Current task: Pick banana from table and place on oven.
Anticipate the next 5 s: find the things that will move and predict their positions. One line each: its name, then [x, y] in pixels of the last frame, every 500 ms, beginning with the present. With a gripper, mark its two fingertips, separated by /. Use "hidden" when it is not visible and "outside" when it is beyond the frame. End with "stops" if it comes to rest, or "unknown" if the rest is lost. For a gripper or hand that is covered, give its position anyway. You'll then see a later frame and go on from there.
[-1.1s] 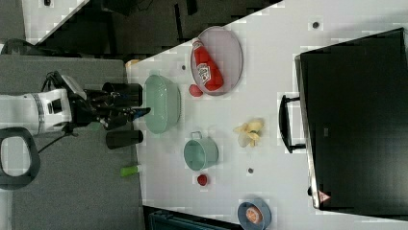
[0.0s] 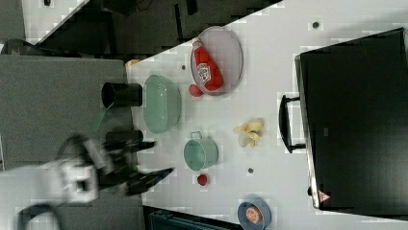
plush peeled banana: [250, 132] [250, 132] [250, 132] [251, 132] [251, 128] [214, 125] [192, 124] [236, 125] [281, 126] [316, 124] [315, 116]
black two-finger gripper: [173, 169]/[156, 144] [231, 155]/[216, 133] [246, 150]/[231, 131] [258, 144]/[245, 129] [252, 136]/[245, 127] [215, 135]/[208, 125] [193, 136]/[185, 124] [237, 138]/[228, 126] [281, 140]/[272, 128] [318, 140]/[307, 125] [314, 138]/[294, 112]

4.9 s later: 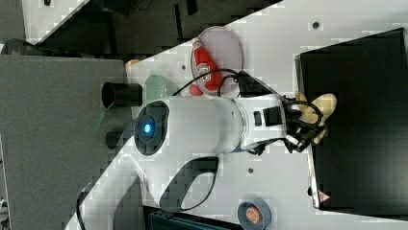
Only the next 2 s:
plush peeled banana: [314, 116] [319, 116] [323, 116] stops
black two-finger gripper: [324, 134]/[306, 108] [284, 151]/[258, 124] [241, 167]/[209, 140] [171, 170]/[149, 146] [134, 172]/[117, 149]

